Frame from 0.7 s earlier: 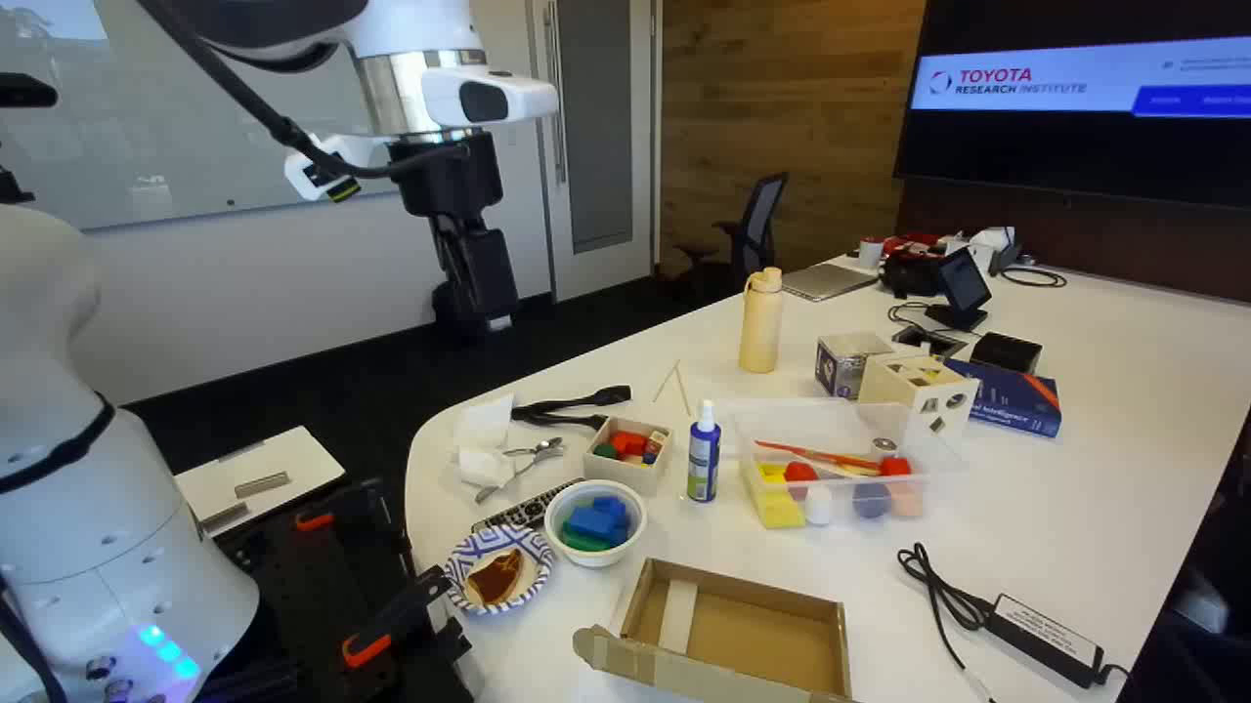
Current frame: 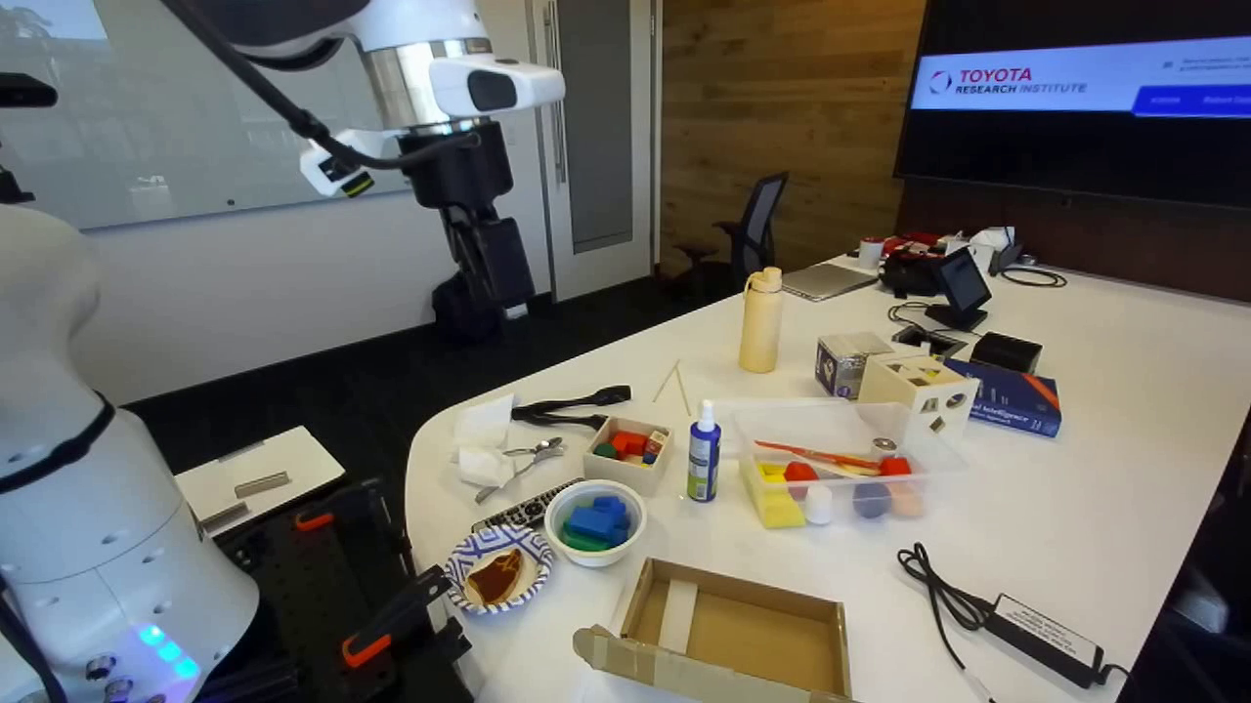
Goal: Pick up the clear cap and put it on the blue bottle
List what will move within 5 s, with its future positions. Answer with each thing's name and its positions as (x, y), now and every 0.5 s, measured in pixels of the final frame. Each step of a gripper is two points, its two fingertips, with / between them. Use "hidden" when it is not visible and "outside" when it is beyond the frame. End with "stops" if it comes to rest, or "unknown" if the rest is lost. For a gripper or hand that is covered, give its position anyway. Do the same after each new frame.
clear cap: (688, 504) (688, 504) (688, 504) (688, 504) (688, 504) (688, 504) (688, 504) (688, 504) (686, 502) (673, 484) (686, 428)
gripper: (520, 341)/(488, 311) (652, 288)/(605, 275) (699, 356)/(653, 337) (710, 447)/(670, 419) (707, 499)/(668, 468) (702, 508)/(666, 477) (711, 513)/(675, 484) (708, 523)/(682, 501) (696, 512)/(686, 505) (682, 489)/(672, 483) (688, 408)/(676, 405)

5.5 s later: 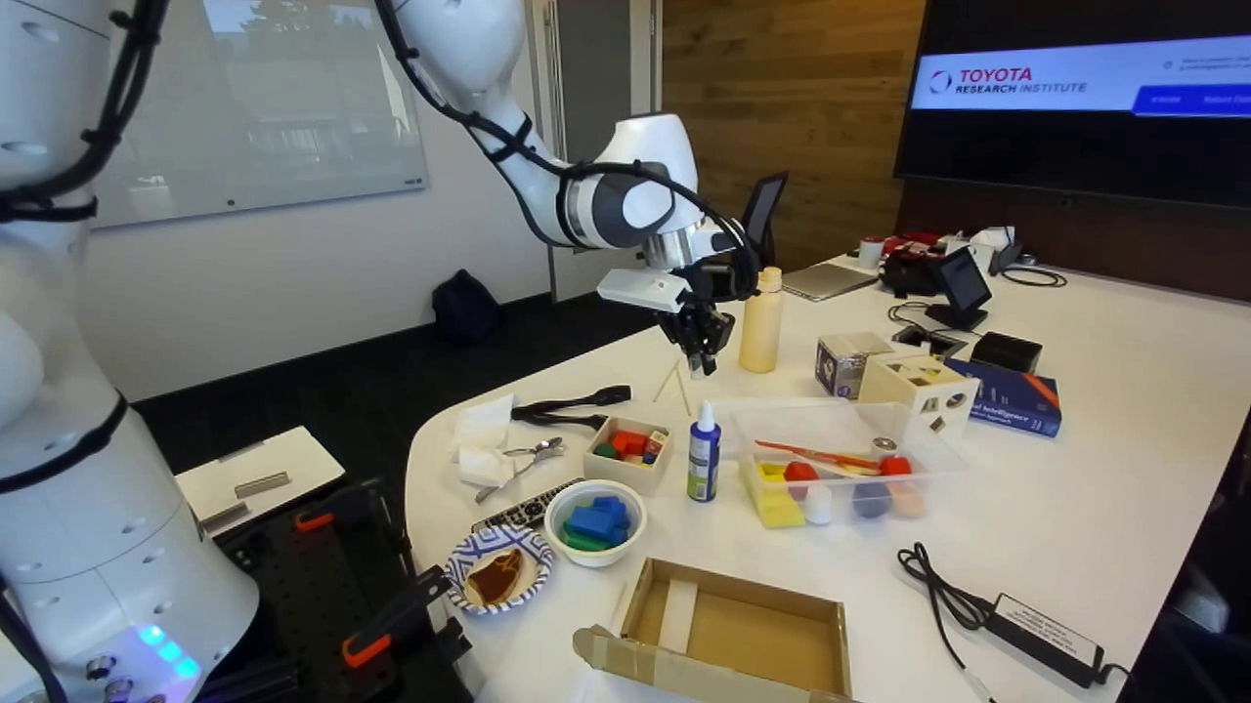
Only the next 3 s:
clear cap: (700, 373) (702, 386) (706, 400) stops
gripper: (710, 371)/(698, 368) (713, 384)/(701, 380) (716, 398)/(704, 394) (719, 400)/(708, 395) (717, 410)/(705, 405) (717, 410)/(701, 403) (728, 413)/(688, 396)

